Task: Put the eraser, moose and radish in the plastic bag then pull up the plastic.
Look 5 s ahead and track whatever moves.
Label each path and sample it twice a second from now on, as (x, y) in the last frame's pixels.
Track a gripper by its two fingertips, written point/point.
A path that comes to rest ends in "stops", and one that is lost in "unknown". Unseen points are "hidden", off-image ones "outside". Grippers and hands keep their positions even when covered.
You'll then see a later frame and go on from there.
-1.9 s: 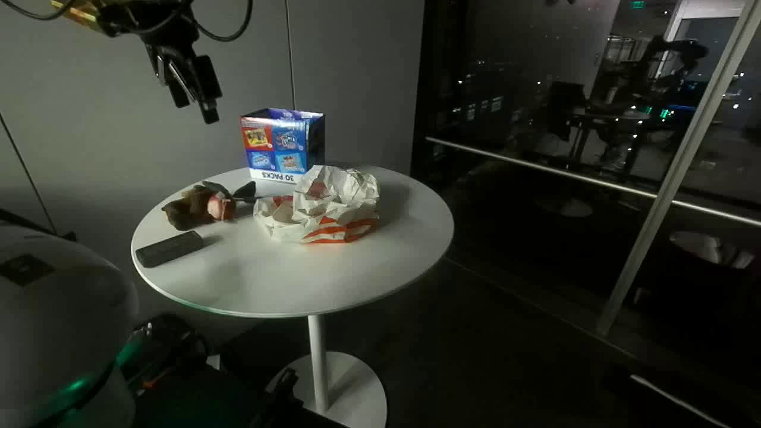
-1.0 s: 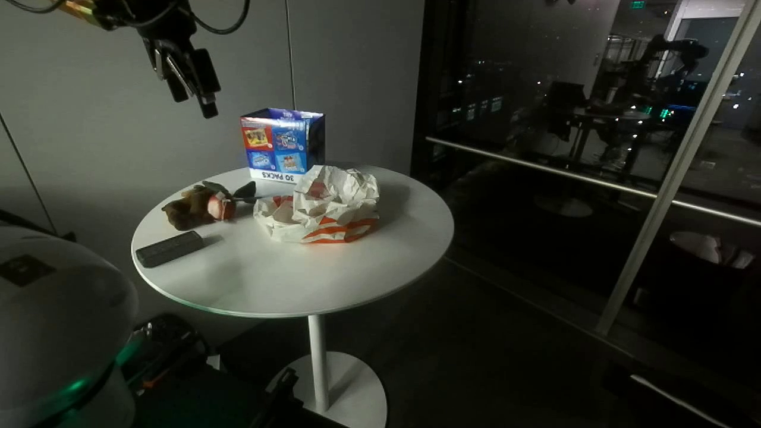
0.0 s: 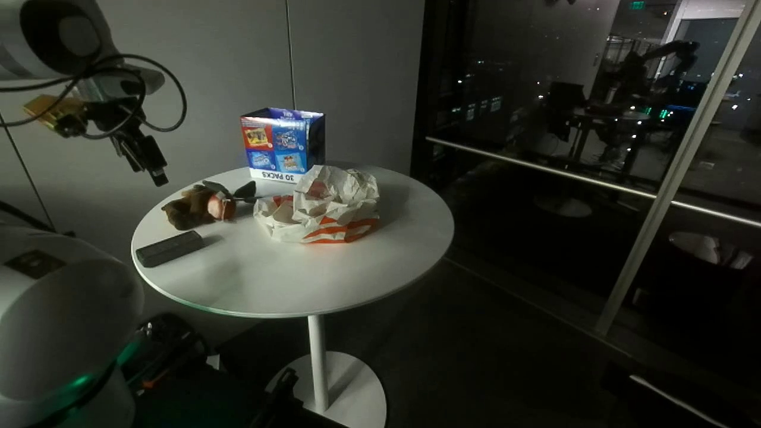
dark rectangular eraser: (170, 248) (170, 248) (170, 248) (171, 248) (171, 248) (183, 232) (215, 193) (255, 171) (296, 174) (318, 174) (328, 195)
gripper: (164, 182)/(142, 169) (162, 219)/(152, 206) (170, 239)/(160, 224) (166, 251)/(156, 236) (165, 255)/(157, 246) (173, 245)/(165, 238) (213, 198)/(203, 194) (260, 172)/(250, 170) (297, 180)/(287, 180) (321, 176)/(312, 180) (326, 188)/(316, 193)

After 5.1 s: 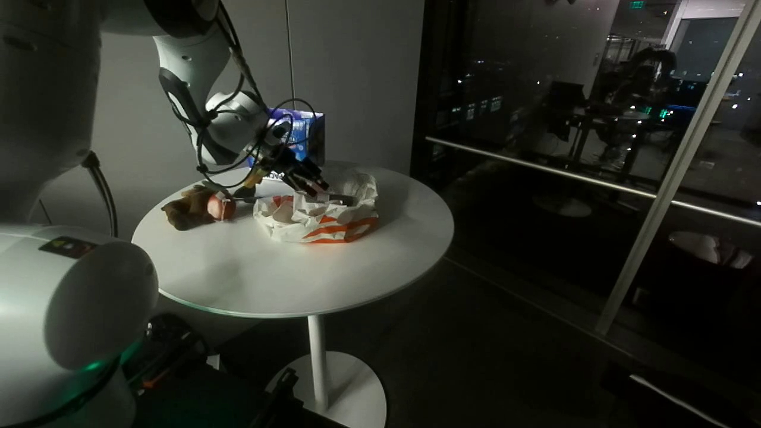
brown plush moose: (194, 207) (194, 207) (194, 207) (195, 206) (195, 206) (196, 203) (196, 202) (197, 202) (199, 201) (202, 199) (203, 190)
gripper: (326, 187)/(316, 194) (298, 167)/(282, 175) (230, 167)/(207, 168) (190, 198)/(159, 193) (170, 223)/(135, 217) (170, 217)/(133, 216) (171, 199)/(132, 205) (188, 206)/(153, 214) (196, 214)/(170, 221) (188, 216)/(180, 218) (183, 194)/(176, 196)

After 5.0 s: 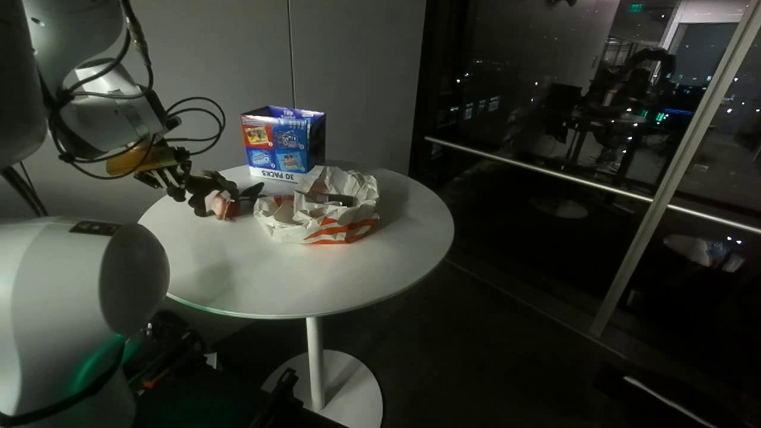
brown plush moose: (203, 190) (242, 148) (286, 135) (314, 155) (321, 181) (312, 196) stops
gripper: (183, 194)/(176, 196) (210, 145)/(203, 146) (264, 138)/(259, 140) (290, 156)/(286, 157) (295, 181)/(292, 182) (287, 197)/(283, 197) (295, 206)/(292, 205) (289, 196)/(281, 193) (253, 190)/(233, 182) (222, 207)/(194, 203) (235, 203)/(207, 208)

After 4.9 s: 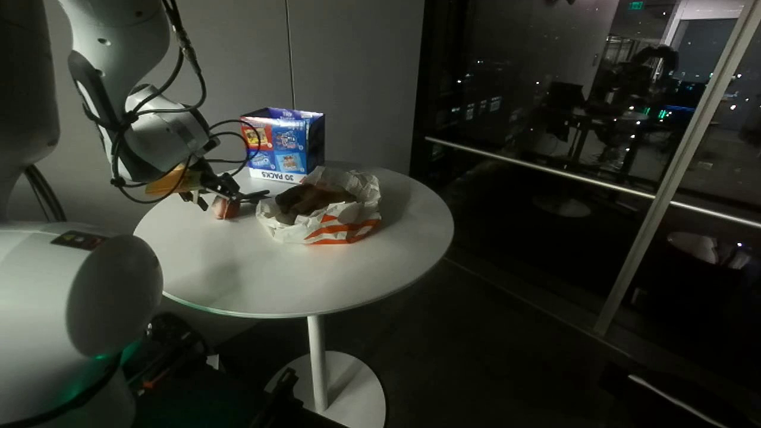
red plush radish with green leaves: (235, 202) (238, 202) (243, 200) (261, 183) (300, 163) (319, 166) (323, 185) (324, 197) stops
gripper: (235, 204)/(207, 208) (240, 202)/(215, 208) (238, 202)/(229, 205) (248, 186)/(244, 187) (288, 153)/(285, 155) (319, 165)/(317, 166) (314, 197)/(311, 198) (314, 203)/(306, 204) (297, 180)/(281, 184) (291, 175)/(273, 179) (282, 161)/(263, 164)

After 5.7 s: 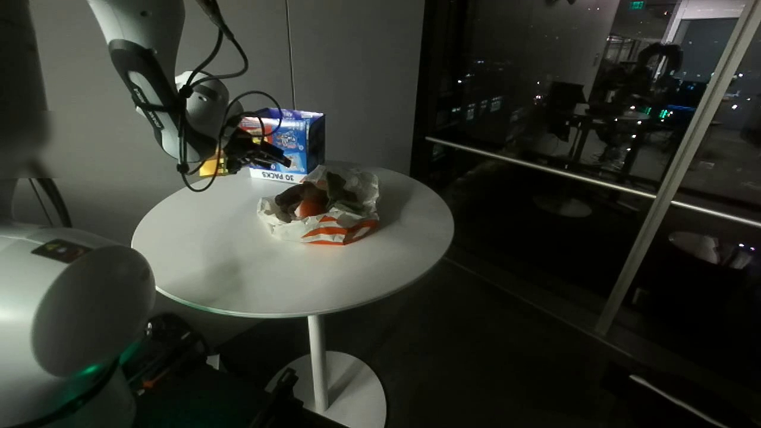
gripper: (288, 163)/(270, 166) (293, 170)/(274, 168) (313, 170)/(293, 169) (324, 175)/(305, 175) (327, 174)/(318, 174) (320, 175)/(318, 175) (303, 172)/(301, 171) (303, 159)/(301, 158) (298, 163)/(289, 160) (290, 180)/(265, 174) (278, 186)/(251, 178)

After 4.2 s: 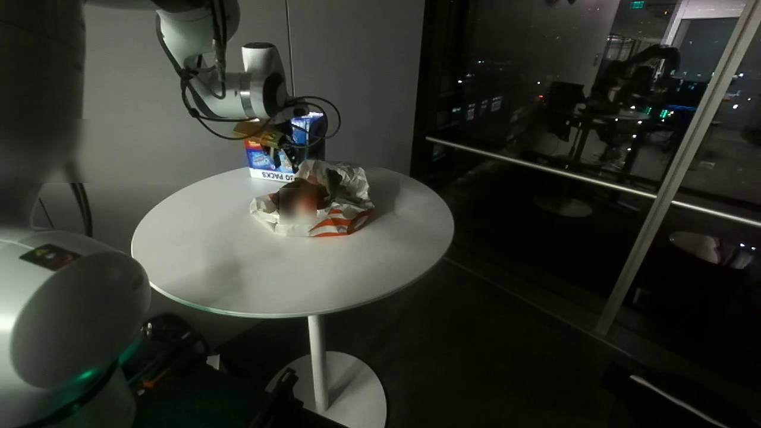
brown plush moose: (303, 195) (303, 195) (312, 195) (322, 195) stops
red plush radish with green leaves: (319, 196) (319, 196) (326, 196) (335, 196) stops
white and orange plastic bag: (314, 202) (314, 202) (321, 202) (328, 202) stops
gripper: (296, 171)/(280, 167) (284, 183)/(258, 176) (283, 191)/(256, 184) (303, 194)/(276, 194) (310, 179)/(286, 185) (311, 182)/(287, 188) (323, 173)/(300, 182) (339, 156)/(316, 167) (332, 164)/(307, 171) (318, 179)/(289, 184) (312, 196)/(282, 202)

